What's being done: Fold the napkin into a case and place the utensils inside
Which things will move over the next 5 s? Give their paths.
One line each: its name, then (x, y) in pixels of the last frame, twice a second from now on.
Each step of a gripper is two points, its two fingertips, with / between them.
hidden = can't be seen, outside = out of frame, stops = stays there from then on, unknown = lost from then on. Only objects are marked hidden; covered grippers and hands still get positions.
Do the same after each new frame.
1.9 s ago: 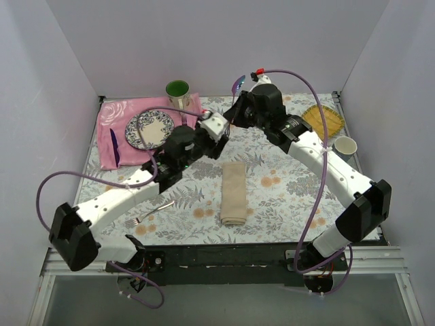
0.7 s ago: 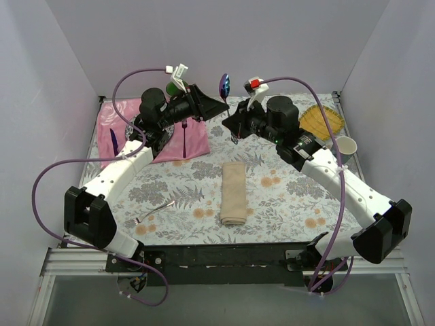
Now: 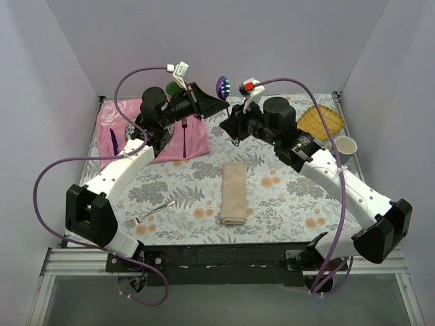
iridescent spoon: (228, 110) (223, 114) (231, 118) (235, 120) (233, 119) (238, 116) (240, 113) (234, 114) (233, 117) (232, 119) (231, 121)
robot's left gripper: (228, 103)/(229, 103) (222, 104)/(223, 104) (230, 101)/(231, 101) (232, 113)/(233, 113) (231, 109)/(232, 109) (225, 113)/(237, 107) (217, 111)/(222, 109) (225, 108)/(228, 106) (230, 106)/(232, 105) (232, 110)/(232, 109) (232, 112)/(233, 112)
robot's right gripper: (220, 123)/(225, 121) (239, 111)/(248, 103) (234, 118)/(243, 110) (231, 123)/(239, 118) (233, 137)/(238, 133) (240, 137)/(242, 136) (235, 130)/(236, 130) (232, 133)/(232, 133) (231, 135)/(231, 134) (231, 141)/(231, 140) (230, 142)/(231, 141)

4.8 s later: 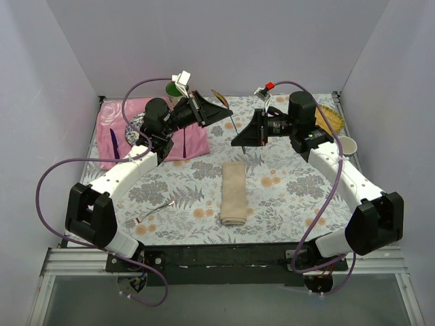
iridescent spoon: (232, 120) (230, 124) (234, 150) (226, 156) (227, 162) (229, 169) (230, 168) (229, 171) (228, 177) (228, 182) (227, 186)
robot's left gripper: (232, 111)/(233, 111) (230, 115)/(231, 114) (233, 142)/(235, 142) (225, 151)/(227, 151) (227, 157)/(228, 157) (229, 164)/(230, 164) (228, 163)/(230, 163) (227, 161)/(229, 161) (228, 173)/(229, 173) (226, 175)/(228, 174) (226, 181)/(228, 181)
robot's right gripper: (230, 142)/(230, 141) (232, 142)/(236, 138) (254, 140)/(267, 133) (262, 143)/(277, 133) (262, 144)/(278, 135) (263, 144)/(278, 134) (263, 145)/(279, 136) (263, 147)/(278, 137) (262, 148)/(277, 139) (261, 152)/(276, 143) (261, 152)/(276, 143)

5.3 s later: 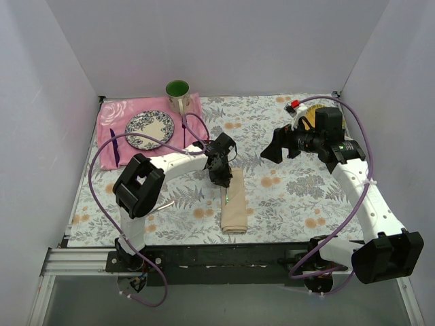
silver fork: (150, 213) (150, 213) (150, 213) (150, 213) (150, 213) (150, 213) (150, 213) (151, 211) (162, 198) hidden hidden
robot's left gripper: (227, 186)/(228, 186) (228, 188)/(229, 188) (228, 191)/(230, 190) (227, 192)/(230, 191) (224, 169)/(234, 168) (158, 154)/(171, 164) (146, 200)/(154, 212) (145, 209)/(150, 219) (160, 199)/(160, 200) (181, 172)/(181, 173) (196, 171)/(195, 172)
robot's right gripper: (261, 153)/(276, 144) (262, 154)/(277, 145) (261, 157)/(276, 148) (262, 157)/(276, 148) (262, 157)/(276, 148) (258, 152)/(272, 144) (257, 149)/(271, 141) (255, 141)/(269, 135) (251, 141)/(263, 135) (225, 163)/(232, 158) (208, 172)/(212, 168)

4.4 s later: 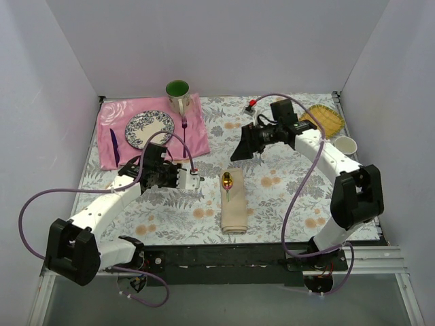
silver fork: hidden hidden (206, 173) (207, 149) (209, 118) (209, 97) (209, 97) (210, 98) (212, 108) (218, 119) (221, 124)
robot's left gripper: (178, 176)/(178, 177) (195, 170)/(195, 172) (199, 166)/(198, 168) (202, 138)/(200, 158) (174, 84)/(189, 91) (202, 86)/(205, 86) (214, 79)/(215, 79) (215, 80)/(216, 80) (216, 102)/(216, 101) (221, 115)/(222, 114) (225, 117)/(226, 117)
robot's right gripper: (230, 158)/(237, 153) (209, 171)/(213, 167) (204, 176)/(207, 174) (205, 166)/(205, 166) (217, 120)/(217, 120) (211, 112)/(211, 112) (210, 106)/(210, 106) (213, 103)/(220, 98) (228, 113)/(236, 109) (224, 121)/(228, 120) (220, 125)/(223, 124)

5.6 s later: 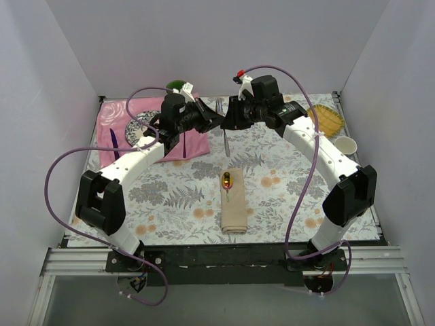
silver fork: (224, 127) (226, 128) (237, 142) (240, 155) (237, 159) (237, 164) (236, 167) (235, 167) (234, 169) (235, 175) (237, 181)
robot's left gripper: (226, 119)/(227, 119) (227, 119)/(228, 118) (211, 137)/(225, 125) (201, 136)/(215, 125) (196, 136)/(210, 124) (192, 138)/(206, 125) (189, 140)/(203, 127) (188, 141)/(202, 129) stops
robot's right gripper: (221, 126)/(224, 125) (223, 126)/(223, 126) (235, 140)/(235, 140) (240, 153)/(240, 153) (237, 160)/(237, 160) (239, 165)/(239, 165) (238, 168)/(238, 168) (236, 166)/(236, 166) (236, 168)/(236, 168) (238, 177)/(238, 177) (238, 182)/(238, 182)

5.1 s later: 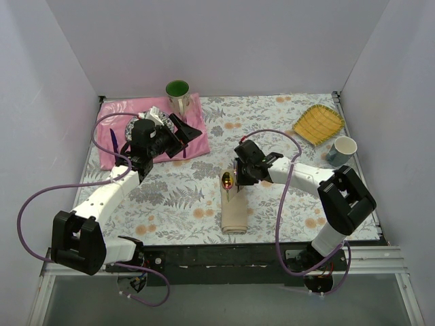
silver fork: (237, 183) (237, 187) (237, 191) (237, 192) (237, 192) (237, 192) (237, 193) (237, 195) (237, 196) (237, 201) (237, 201)
robot's right gripper: (238, 183)/(238, 183) (238, 188)/(238, 188) (238, 189)/(238, 189) (236, 179)/(238, 179) (241, 152)/(241, 152) (239, 158)/(239, 158) (237, 162)/(237, 162) (238, 168)/(238, 168) (237, 168)/(237, 168) (239, 174)/(240, 174) (233, 154)/(242, 152)

